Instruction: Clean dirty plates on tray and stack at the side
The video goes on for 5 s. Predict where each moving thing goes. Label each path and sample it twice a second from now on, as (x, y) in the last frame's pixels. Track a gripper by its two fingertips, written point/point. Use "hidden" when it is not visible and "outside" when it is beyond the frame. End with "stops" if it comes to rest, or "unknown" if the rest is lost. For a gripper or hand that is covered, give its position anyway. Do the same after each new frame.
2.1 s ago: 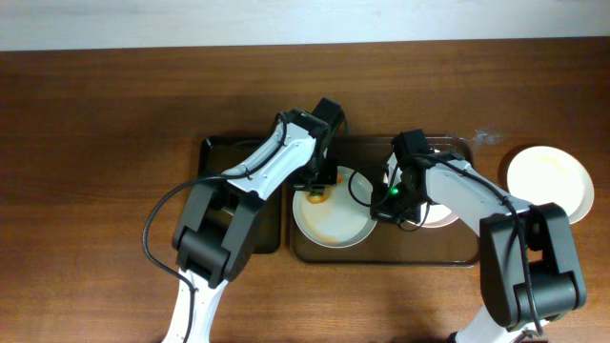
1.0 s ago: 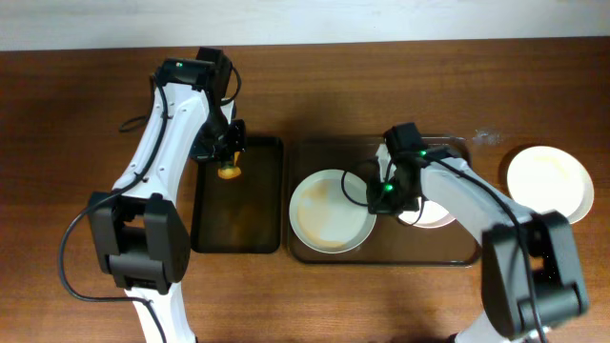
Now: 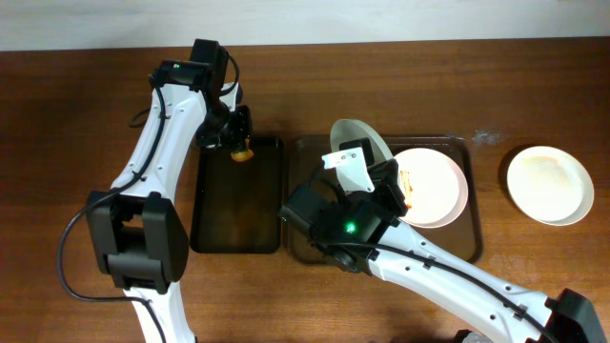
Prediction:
yellow and green sponge: (242, 151) (242, 149) (242, 149) (243, 149) (249, 149) (254, 149) (266, 154) (283, 164) (332, 187) (352, 195) (355, 202)
pale green plate: (362, 158) (426, 177) (556, 179) (550, 184) stops
pinkish white plate: (424, 188) (424, 188) (424, 188) (424, 188) (421, 188) (419, 188) (402, 188) (374, 189) (368, 186) stops
robot's left gripper: (244, 145)/(244, 145) (244, 143)/(244, 143) (244, 143)/(244, 143) (244, 143)/(244, 143) (256, 144)/(256, 144) (259, 143)/(259, 143) (263, 143)/(263, 143) (282, 151)/(282, 151) (338, 176)/(338, 176) (359, 203)/(359, 203) (346, 182)/(346, 182)
robot's right gripper: (395, 163)/(395, 163) (483, 176)/(484, 176) (591, 214)/(591, 214) (551, 185)/(560, 199) (453, 187)/(472, 190) (454, 195)/(468, 197) (423, 207)/(424, 207) (405, 201)/(405, 201) stops

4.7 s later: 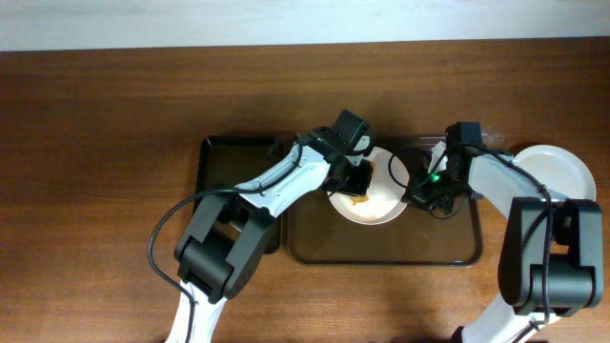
yellow and green sponge: (360, 189) (351, 211) (358, 211) (365, 212) (356, 200) (343, 184) (330, 169) (320, 159) (311, 150) (301, 140) (301, 140)
pinkish white plate: (368, 186) (368, 190) (368, 190) (368, 190) (367, 189) (366, 187) (365, 185) (392, 175) (418, 165) (445, 155) (513, 167)
robot's left gripper: (365, 189)/(365, 189) (353, 210)/(353, 210) (354, 175)/(354, 175) (368, 218)/(368, 218) (379, 189)/(379, 189) (357, 210)/(357, 210) (327, 166)/(327, 166) (299, 142)/(299, 142) (303, 136)/(303, 136) stops
robot's right gripper: (403, 201)/(404, 201) (403, 201)/(404, 201) (404, 201)/(404, 202) (404, 202)/(404, 202) (403, 203)/(403, 203) (403, 203)/(403, 203) (401, 203)/(402, 203) (401, 190)/(401, 190) (486, 184)/(486, 184) (469, 160)/(469, 160) (509, 178)/(509, 178)

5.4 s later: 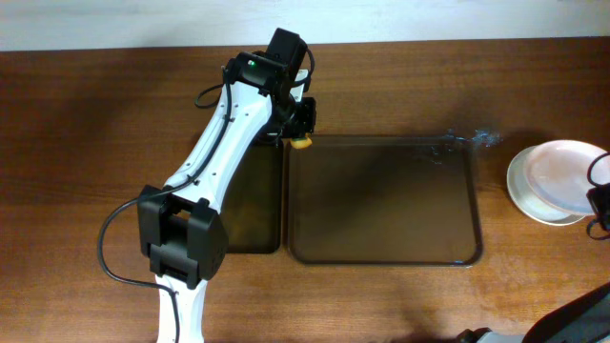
yellow and green sponge: (301, 139) (279, 144) (255, 169) (240, 183) stops
pinkish white plate: (567, 177) (551, 183) stops
robot's left gripper: (303, 131)/(303, 131) (282, 136)/(282, 136) (242, 185)/(250, 184) (200, 152)/(248, 145) (199, 152)/(248, 145) (199, 152)/(247, 145) (199, 152)/(247, 145) (193, 139)/(243, 132) (155, 184)/(212, 184) (161, 210)/(216, 215) (169, 215)/(222, 223)
robot's right gripper: (606, 209)/(606, 210) (549, 197)/(563, 218) (481, 145)/(512, 162) (465, 151)/(503, 160) (470, 177)/(529, 173) (399, 223)/(446, 201) (406, 222)/(454, 206) stops

